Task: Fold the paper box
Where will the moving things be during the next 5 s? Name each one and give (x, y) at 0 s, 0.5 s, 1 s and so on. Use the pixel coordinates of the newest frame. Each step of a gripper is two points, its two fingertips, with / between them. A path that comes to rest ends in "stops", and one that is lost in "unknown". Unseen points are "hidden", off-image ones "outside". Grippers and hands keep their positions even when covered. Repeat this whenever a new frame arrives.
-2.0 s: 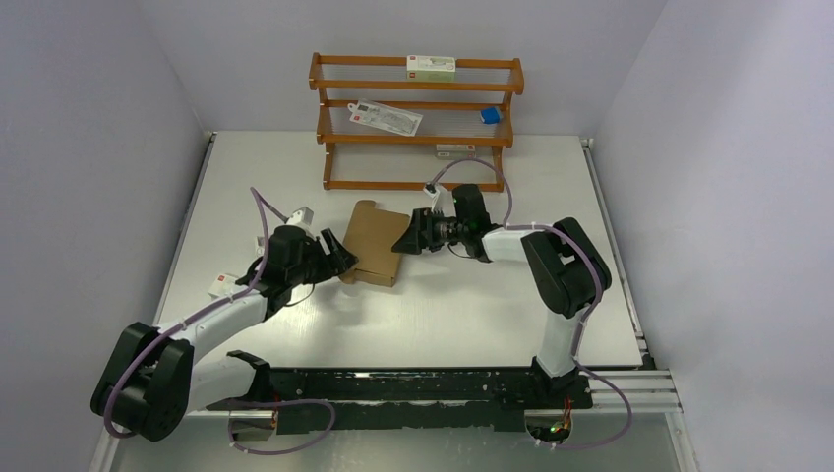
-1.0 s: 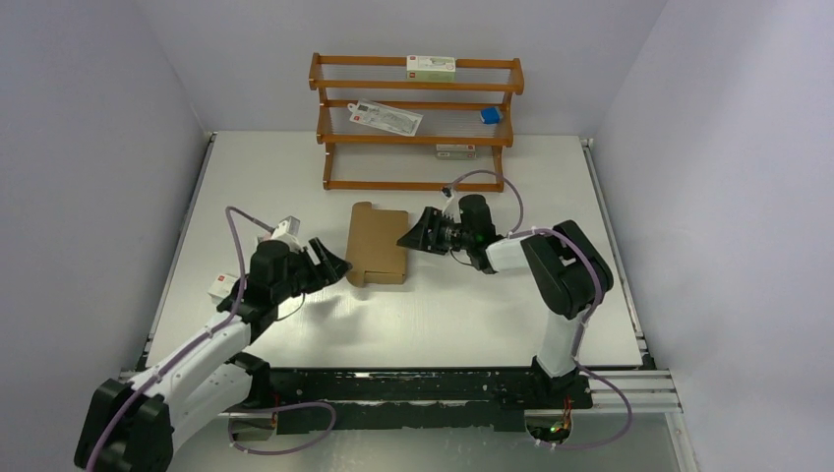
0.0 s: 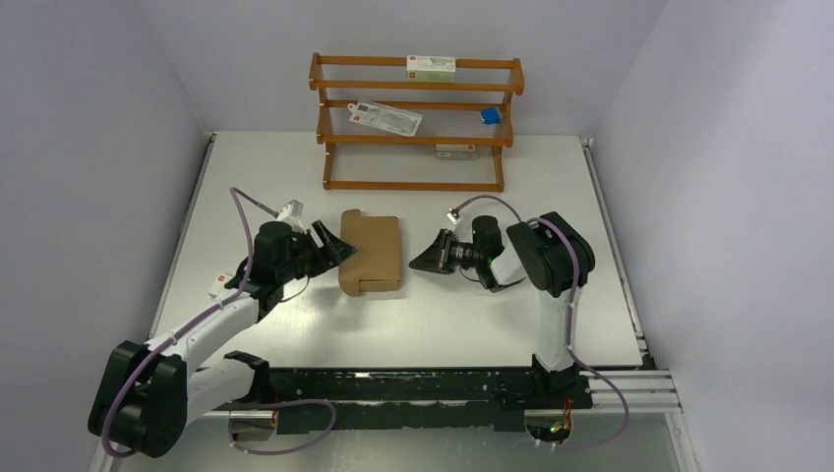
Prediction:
brown cardboard box: (370, 253) (370, 253) (372, 256) (373, 259) (381, 253) (388, 252) (389, 256) (384, 269) (378, 281) stops
robot's left gripper: (336, 257)/(354, 248) (328, 254)/(346, 246) (336, 267)/(349, 261) (334, 269)/(350, 262) (324, 279)/(337, 270) (353, 273)/(364, 267) (374, 272)/(385, 268) (368, 293)/(378, 290) (363, 306)/(373, 303) (374, 301)/(385, 298) (358, 295)/(374, 293)
robot's right gripper: (410, 263)/(411, 264) (400, 246)/(407, 250) (392, 249)/(399, 253) (396, 253)/(398, 254) (401, 263)/(403, 264) (401, 259)/(404, 260) (395, 253)/(399, 253) (380, 272)/(384, 269) (366, 275)/(369, 269) (360, 269)/(362, 263) (382, 239)/(389, 229)

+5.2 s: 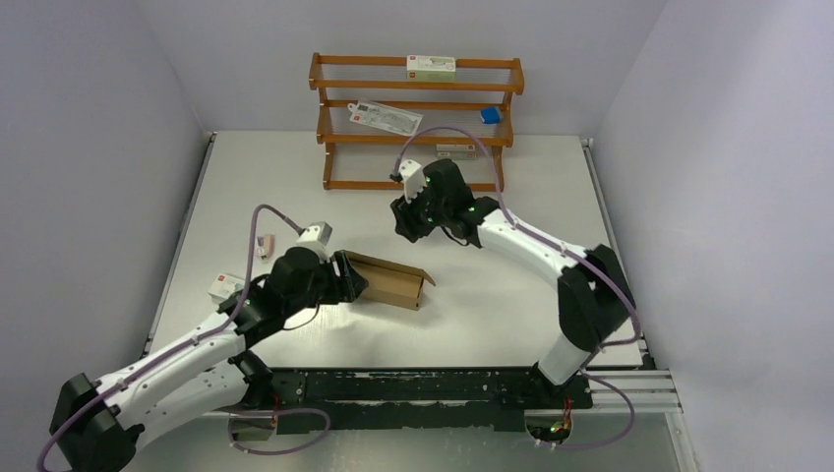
robot's left gripper: (347, 281)/(367, 281) (309, 245)/(335, 248) (322, 244)/(343, 250) (326, 245)/(346, 253) (332, 249)/(347, 256) (344, 257)/(348, 258) (345, 263)/(348, 263) (344, 266)/(347, 266) stops
robot's right gripper: (396, 230)/(408, 219) (431, 249)/(452, 238) (431, 281)/(450, 271) (425, 283)/(439, 276) (428, 283)/(433, 280) (427, 281)/(429, 280) (426, 280)/(427, 280) stops

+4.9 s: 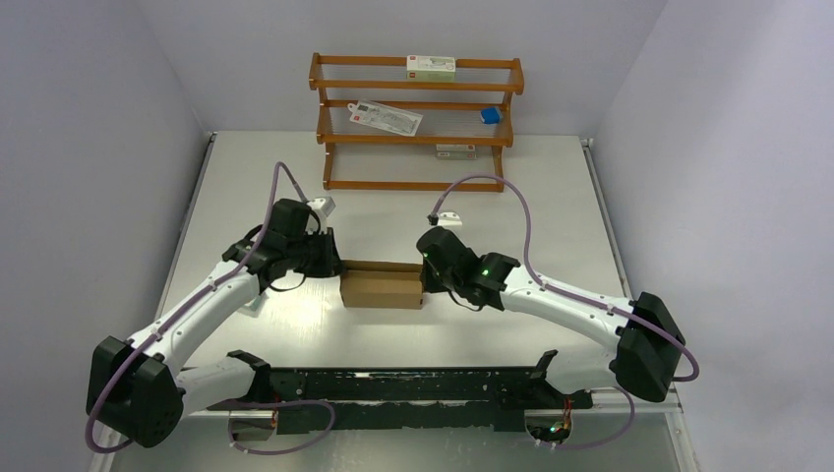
robot's left gripper: (342, 269)/(345, 269) (342, 272)/(345, 272) (342, 281)/(346, 281) (337, 285)/(348, 285) (320, 283)/(344, 279) (317, 280)/(342, 266) (324, 285)/(344, 269) (327, 285)/(345, 270) (333, 290)/(348, 277) (337, 290)/(348, 280) (339, 287)/(349, 280)
robot's right gripper: (422, 277)/(423, 277) (423, 279)/(423, 279) (423, 282)/(423, 282) (422, 286)/(427, 285) (418, 275)/(444, 273) (422, 272)/(443, 276) (418, 279)/(437, 284) (416, 266)/(435, 274) (418, 277)/(430, 283) (420, 281)/(429, 286) (429, 273)/(439, 278)

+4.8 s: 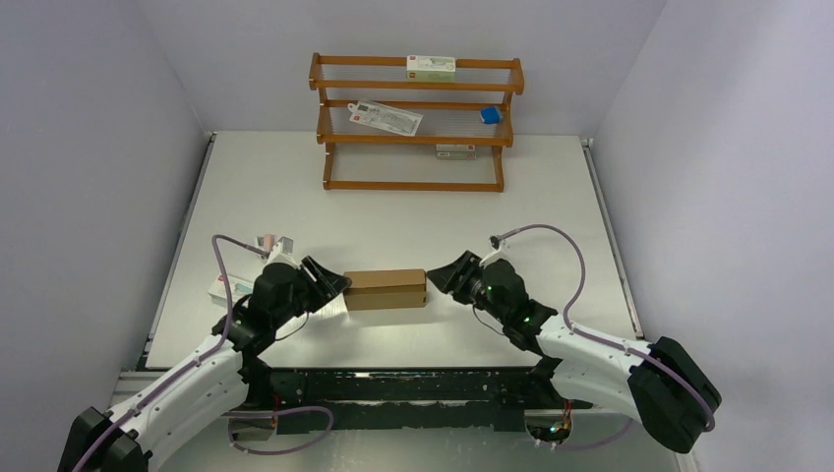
brown cardboard box: (384, 289) (384, 289) (384, 289) (383, 290) (387, 287) (389, 284) (392, 281) (395, 278) stops
robot's left gripper: (337, 288)/(349, 280) (341, 284)/(350, 279) (342, 284)/(350, 279) (339, 286)/(348, 281) (345, 286)/(350, 283) (345, 282)/(350, 280) (351, 279)/(354, 278) (347, 283)/(354, 280) (351, 298)/(359, 293) (348, 274)/(359, 269) (353, 274)/(363, 270)

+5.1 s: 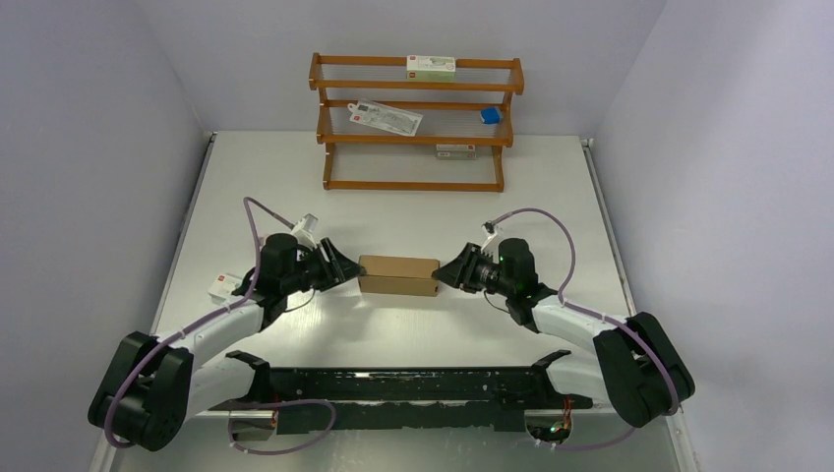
robot's left gripper: (353, 273)/(363, 269) (358, 269)/(365, 266) (359, 268)/(362, 267) (353, 269)/(356, 268) (331, 242)/(346, 239) (270, 227)/(308, 226) (251, 246)/(291, 242) stops
robot's right gripper: (433, 273)/(440, 274) (434, 268)/(441, 270) (436, 271)/(440, 272) (434, 269)/(439, 270) (427, 248)/(446, 243) (395, 270)/(415, 243) (383, 281)/(395, 247) (391, 285)/(395, 264) (391, 279)/(393, 257) (391, 286)/(390, 268) (388, 301)/(388, 268)

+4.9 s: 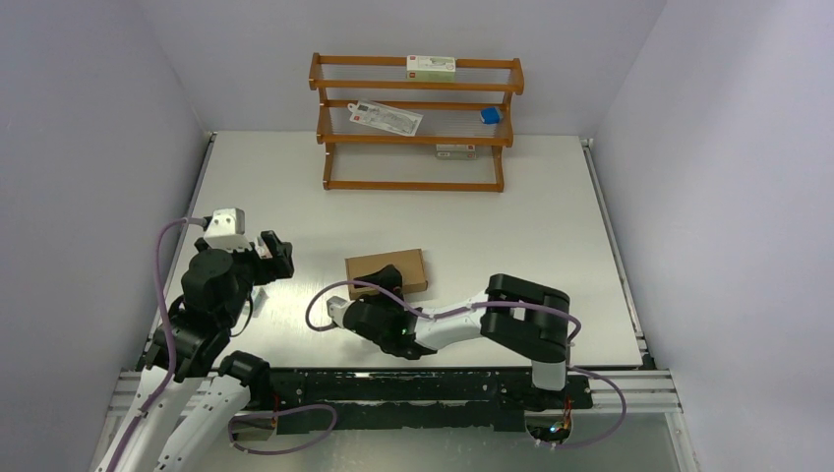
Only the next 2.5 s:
robot's left gripper: (249, 247)/(289, 243) (250, 247)/(290, 243) (255, 246)/(295, 245) (245, 244)/(286, 243) (205, 248)/(248, 240) (203, 255)/(245, 246)
robot's right gripper: (389, 298)/(388, 267) (381, 320)/(387, 282) (383, 252)/(414, 231) (494, 206)/(530, 216) (541, 215)/(579, 230) (534, 224)/(572, 236)

